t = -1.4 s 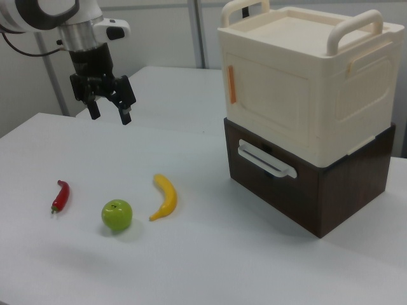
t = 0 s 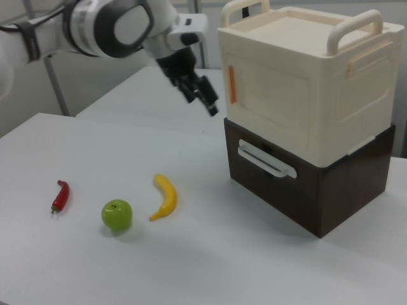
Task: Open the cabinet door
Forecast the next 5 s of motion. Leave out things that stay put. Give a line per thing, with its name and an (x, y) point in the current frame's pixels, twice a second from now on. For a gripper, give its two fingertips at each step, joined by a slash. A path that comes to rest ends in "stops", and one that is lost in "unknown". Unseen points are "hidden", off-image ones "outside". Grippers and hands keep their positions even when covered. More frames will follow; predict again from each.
cream cabinet door with orange handle: (268, 97) (268, 97) (268, 97) (268, 97) (268, 97) (268, 97) (266, 98) (264, 100) (262, 101) stops
gripper: (214, 114)/(193, 102) (242, 103)/(222, 91) (241, 95)/(223, 84) (236, 92)/(225, 86) (236, 92)/(230, 89) (233, 90)/(230, 89) (227, 92)/(225, 91) (217, 91)/(209, 87) (214, 68)/(197, 59) (223, 46)/(204, 36) (230, 57)/(211, 47)

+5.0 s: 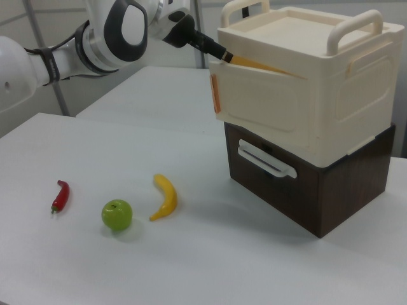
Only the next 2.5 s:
cream cabinet door with orange handle: (260, 102) (267, 117) (274, 132) (281, 147) (270, 143) (258, 139)
gripper: (231, 58)/(211, 47) (238, 72)/(220, 62) (240, 94)/(221, 88) (219, 115)/(193, 109) (171, 120)/(146, 113) (128, 123)/(103, 117)

